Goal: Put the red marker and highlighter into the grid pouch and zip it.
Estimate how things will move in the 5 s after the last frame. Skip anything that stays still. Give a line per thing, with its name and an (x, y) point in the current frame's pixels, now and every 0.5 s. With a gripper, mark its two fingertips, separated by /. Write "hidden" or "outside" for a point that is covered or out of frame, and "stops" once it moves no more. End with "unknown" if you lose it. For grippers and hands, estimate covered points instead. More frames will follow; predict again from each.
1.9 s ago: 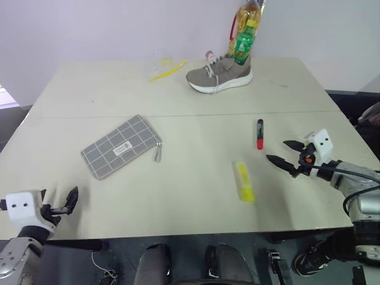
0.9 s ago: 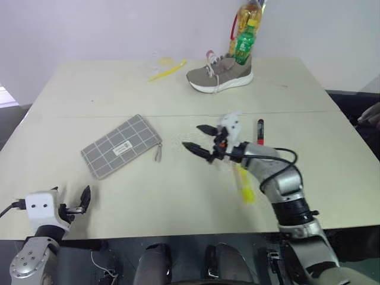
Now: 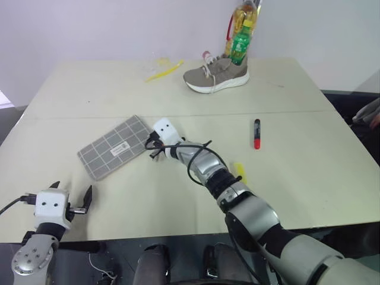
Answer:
gray grid zipper pouch: (121, 147) (121, 147) (121, 147) (121, 144) (144, 146) (154, 141) (158, 140) (176, 131) (187, 135) (188, 134) (190, 133)
left gripper: (60, 181)/(91, 185) (60, 165)/(84, 182) (88, 154)/(101, 174) (103, 159)/(104, 168) (130, 166)/(132, 170) (142, 158)/(144, 162) (146, 157)/(149, 161) (162, 150)/(166, 153) (171, 147)/(174, 150) (172, 145)/(174, 149) (175, 145)/(177, 148)
right gripper: (145, 144)/(148, 138) (146, 143)/(149, 138) (147, 143)/(149, 138) (146, 142)/(149, 138) (164, 129)/(176, 119) (181, 139)/(195, 130) (185, 136)/(190, 132) (175, 149)/(177, 146) (172, 158)/(174, 154) (203, 162)/(213, 152) (235, 178)/(250, 163)

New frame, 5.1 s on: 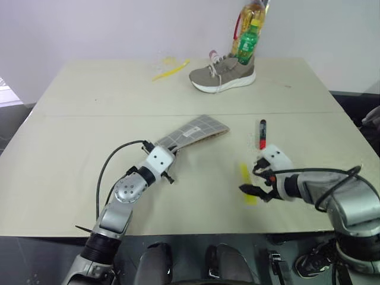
gray grid zipper pouch: (192, 133) (193, 133) (193, 132) (195, 134) (197, 138) (202, 147) (202, 145) (192, 135) (186, 133) (189, 133) (194, 135)
yellow highlighter: (244, 182) (240, 164) (236, 142) (233, 142) (230, 142) (209, 152) hidden hidden hidden hidden hidden
black marker with red cap: (260, 134) (260, 134) (260, 134) (260, 134) (260, 134) (260, 134) (260, 134) (260, 134) (252, 117) (237, 128) (222, 138)
left gripper: (176, 145)/(178, 148) (177, 145)/(179, 148) (176, 144)/(178, 148) (178, 147)/(180, 151) (181, 151)/(182, 156) (186, 155)/(186, 160) (182, 152)/(183, 157) (174, 145)/(176, 148) (169, 143)/(172, 147) (171, 144)/(174, 148) (176, 147)/(178, 151)
right gripper: (239, 187)/(252, 171) (238, 171)/(246, 157) (237, 147)/(240, 141) (234, 146)/(237, 140) (232, 146)/(233, 140) (209, 153)/(214, 144) (221, 141)/(227, 116) (248, 140)/(256, 122) (252, 123)/(255, 120) (235, 131)/(238, 128) (216, 139)/(217, 135)

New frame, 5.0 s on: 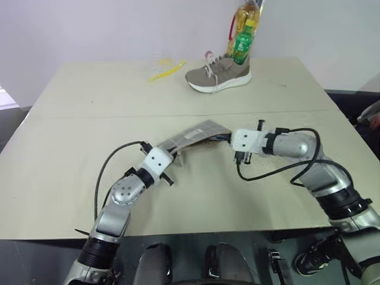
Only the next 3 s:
gray grid zipper pouch: (194, 135) (203, 136) (207, 125) (198, 111) (198, 122) (199, 141) (199, 148)
black marker with red cap: (222, 138) (205, 140) (205, 130) hidden hidden hidden hidden
left gripper: (176, 147)/(178, 151) (179, 145)/(181, 149) (175, 137)/(178, 140) (174, 132)/(177, 135) (172, 137)/(176, 141) (152, 146)/(167, 158) (132, 156)/(153, 170)
right gripper: (216, 139)/(217, 135) (200, 142)/(204, 129) (197, 138)/(206, 109) (183, 140)/(193, 127) (211, 121)/(215, 116) (233, 149)/(240, 131) (242, 155)/(252, 131)

